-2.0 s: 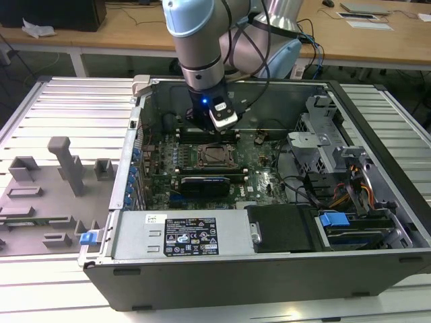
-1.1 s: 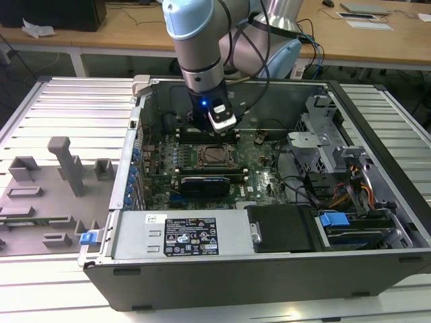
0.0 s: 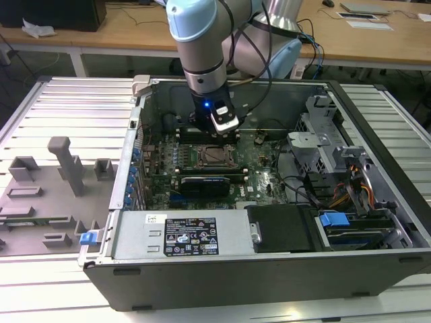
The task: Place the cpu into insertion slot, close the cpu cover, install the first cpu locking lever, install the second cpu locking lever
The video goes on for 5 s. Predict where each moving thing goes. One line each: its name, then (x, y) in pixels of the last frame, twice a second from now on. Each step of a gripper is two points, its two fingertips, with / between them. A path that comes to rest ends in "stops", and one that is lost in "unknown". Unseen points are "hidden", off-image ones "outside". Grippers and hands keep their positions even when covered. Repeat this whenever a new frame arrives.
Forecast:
gripper: (222, 143)/(222, 143) (223, 143)/(222, 143) (223, 141)/(223, 141) (223, 140)/(223, 140) (223, 143)/(223, 143) (220, 143)/(220, 143) (217, 145)/(217, 145) (218, 149)/(217, 149) (218, 152)/(218, 152) (218, 149)/(218, 149) (219, 145)/(218, 145)

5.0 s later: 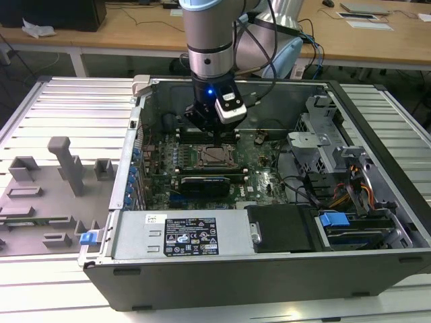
gripper: (219, 145)/(218, 145) (219, 145)/(218, 145) (219, 145)/(218, 145) (219, 145)/(218, 145) (219, 144)/(219, 144) (219, 147)/(219, 147) (220, 151)/(219, 151) (219, 156)/(219, 156) (216, 158)/(215, 158) (211, 161)/(211, 161) (209, 162)/(209, 162)

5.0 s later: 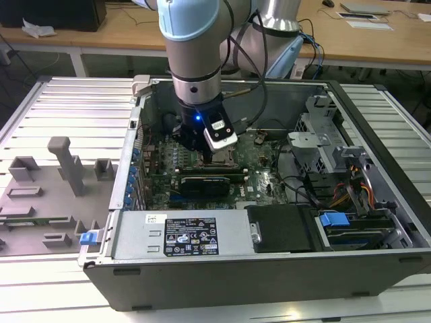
gripper: (209, 162)/(209, 162) (208, 163)/(208, 163) (206, 164)/(206, 164) (203, 164)/(203, 164) (201, 165)/(201, 165) (200, 166)/(199, 166) (199, 164)/(198, 164) (197, 163)/(197, 163) (196, 163)/(196, 163) (196, 163)/(196, 163) (197, 159)/(196, 159)

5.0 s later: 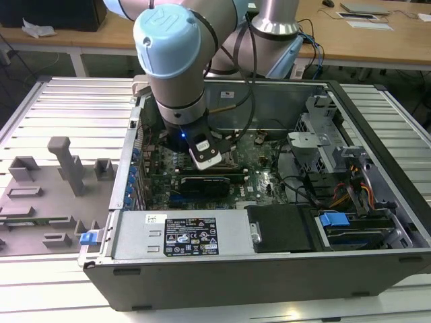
gripper: (197, 159)/(196, 159) (197, 154)/(197, 154) (199, 152)/(198, 152) (203, 153)/(203, 153) (210, 156)/(209, 156) (210, 159)/(210, 159) (206, 162)/(206, 162) (201, 165)/(201, 165) stops

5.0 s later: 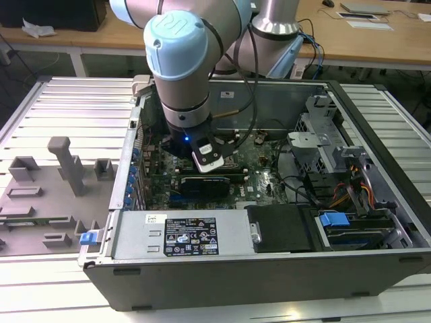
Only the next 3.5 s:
gripper: (198, 166)/(198, 166) (198, 165)/(198, 165) (199, 163)/(199, 163) (209, 163)/(209, 163) (214, 157)/(214, 157) (215, 154)/(215, 154) (216, 149)/(215, 149) (216, 148)/(215, 148)

